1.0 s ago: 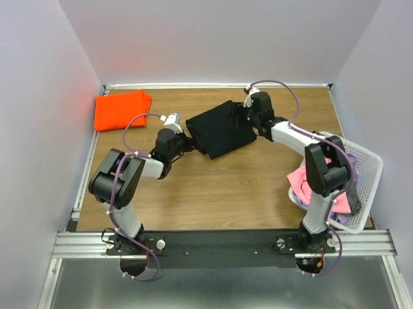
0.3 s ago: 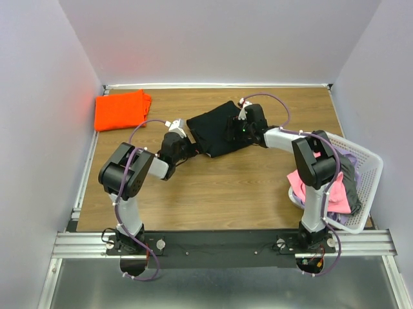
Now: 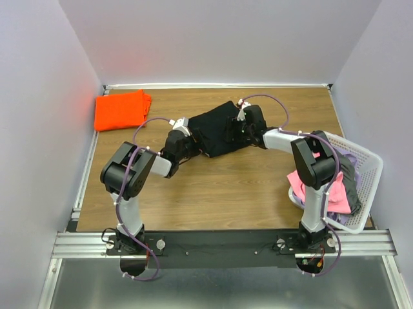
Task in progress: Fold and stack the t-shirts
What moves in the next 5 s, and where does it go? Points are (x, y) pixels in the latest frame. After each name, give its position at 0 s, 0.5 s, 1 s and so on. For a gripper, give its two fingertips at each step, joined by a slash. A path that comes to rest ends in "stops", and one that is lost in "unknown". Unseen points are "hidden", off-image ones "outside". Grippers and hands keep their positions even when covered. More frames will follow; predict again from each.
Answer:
black t-shirt: (221, 129) (222, 130) (223, 131) (210, 127) (190, 123) (171, 112) (154, 108) (141, 104) (129, 102) (125, 104) (122, 109)
robot's left gripper: (200, 145)/(214, 141) (206, 143)/(212, 141) (208, 142)/(208, 142) (196, 134)/(196, 134) (172, 128)/(172, 128) (154, 107)/(154, 107) (136, 98)/(136, 98) (121, 93)/(122, 93) (109, 93)/(109, 93) (102, 101)/(103, 101) (83, 102)/(103, 96)
robot's right gripper: (221, 137)/(234, 136) (220, 138)/(233, 137) (221, 142)/(234, 141) (227, 128)/(243, 126) (238, 113)/(256, 113) (247, 113)/(266, 113) (249, 112)/(268, 112) (248, 113)/(267, 113) (247, 114)/(266, 114) stops

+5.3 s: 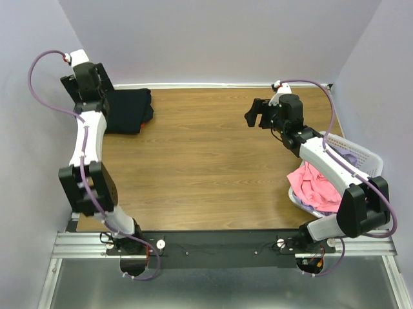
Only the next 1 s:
robot's left gripper: (79, 93)/(102, 83) (142, 118)/(166, 114) (149, 123)/(172, 120)
robot's right gripper: (246, 115)/(264, 114) (250, 120)/(269, 121) (252, 126)/(271, 127)

